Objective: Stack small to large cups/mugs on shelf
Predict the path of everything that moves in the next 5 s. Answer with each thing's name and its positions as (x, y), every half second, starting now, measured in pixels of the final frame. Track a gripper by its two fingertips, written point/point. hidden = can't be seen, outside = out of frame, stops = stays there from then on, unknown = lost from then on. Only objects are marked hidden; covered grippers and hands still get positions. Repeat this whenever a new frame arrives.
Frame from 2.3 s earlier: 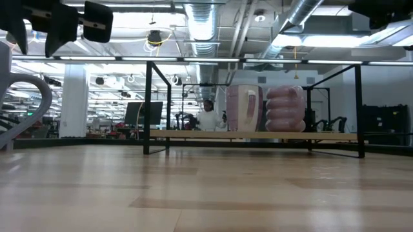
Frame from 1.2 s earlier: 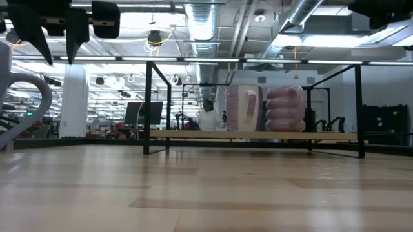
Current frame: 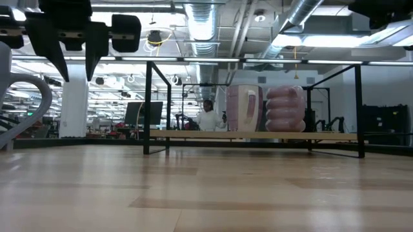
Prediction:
robot's left gripper: (89, 79)/(72, 80) (112, 83)/(78, 85) (115, 81)/(81, 87) (141, 73)/(115, 87) (129, 75)/(101, 88) (116, 54)/(82, 64) (102, 56)/(62, 62) (83, 44)/(41, 52) (92, 80)/(57, 85) (68, 69)/(33, 76) (68, 80)/(33, 86)

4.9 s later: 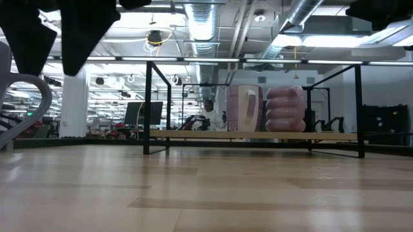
large gray mug: (6, 103) (6, 103) (6, 103) (4, 103) (2, 102) (1, 101) (3, 98) (3, 98) (1, 98) (6, 95) (42, 98)
robot's left gripper: (67, 76)/(32, 82) (47, 75)/(13, 81) (34, 83)/(8, 87) (27, 83)/(3, 86) (32, 93)/(4, 94) (26, 94)/(6, 94) (24, 94)/(7, 93) (20, 92)/(0, 91) (17, 91)/outside (20, 92)/(3, 90) (52, 97)/(36, 94)

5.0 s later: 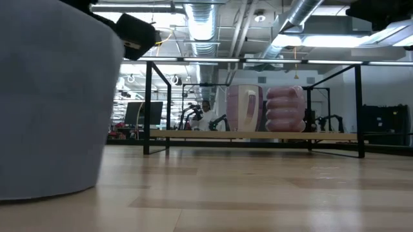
large gray mug: (42, 98) (133, 111) (193, 114) (210, 117) (217, 117) (233, 114) (228, 117) (215, 120) (209, 121) stops
robot's left gripper: (52, 97)/(36, 94) (105, 103)/(96, 101) (146, 103)/(146, 101) (170, 101)/(172, 98) (178, 99)/(180, 96) (200, 88)/(204, 84) (197, 92)/(201, 88) (181, 101)/(184, 99) (179, 102)/(182, 100) (178, 102)/(183, 100) (178, 131)/(184, 130)

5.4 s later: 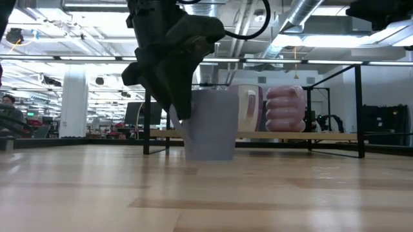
large gray mug: (208, 125) (210, 125) (211, 125) (210, 110) (204, 83) (197, 68) (191, 74) (192, 78) (196, 90) (197, 97) (196, 104)
robot's left gripper: (179, 120)/(186, 119) (183, 119)/(186, 119) (184, 119)/(187, 118) (186, 106)/(189, 105) (188, 77)/(191, 75) (186, 57)/(189, 56) (182, 67)/(185, 66) (183, 69)/(186, 68) (188, 86)/(191, 85) (190, 91)/(193, 91) (189, 99)/(193, 99)

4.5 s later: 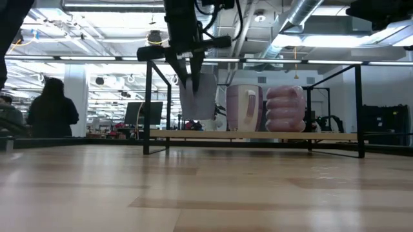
large gray mug: (197, 97) (196, 104) (197, 103) (197, 103) (197, 103) (197, 103) (197, 104) stops
robot's left gripper: (190, 91)/(193, 91) (189, 99)/(193, 99) (192, 99)/(195, 99) (192, 99)/(195, 99) (192, 99)/(195, 99) (192, 99)/(195, 99) (192, 100)/(195, 99) (191, 100)/(195, 100) (191, 101)/(196, 100) stops

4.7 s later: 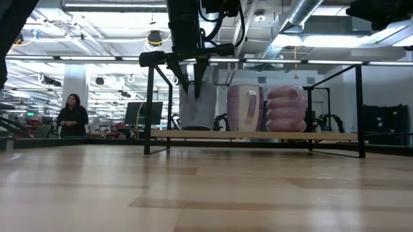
large gray mug: (198, 106) (199, 107) (200, 108) (201, 108) (201, 108) (201, 108) (201, 108) (203, 108) (205, 107) (206, 106) (208, 105)
pink and cream mug: (245, 108) (245, 108) (246, 108) (247, 108) (247, 108) (247, 108) (247, 108) (249, 108) (251, 108) (253, 107) (255, 107)
pink ribbed mug: (286, 109) (286, 109) (287, 109) (288, 109) (288, 109) (288, 109) (288, 109) (291, 109) (293, 109) (295, 108) (297, 108)
wooden shelf with black frame: (254, 124) (254, 124) (255, 124) (257, 124) (257, 124) (257, 124) (257, 124) (259, 124) (261, 124) (263, 124) (265, 123)
robot's left gripper: (193, 100)/(198, 100) (192, 100)/(200, 100) (196, 100)/(204, 99) (196, 100)/(205, 99) (196, 100)/(205, 99) (192, 100)/(209, 98) (188, 102)/(212, 98) (195, 92)/(220, 87) (191, 92)/(217, 87) (188, 88)/(217, 80) (205, 28)/(234, 4)

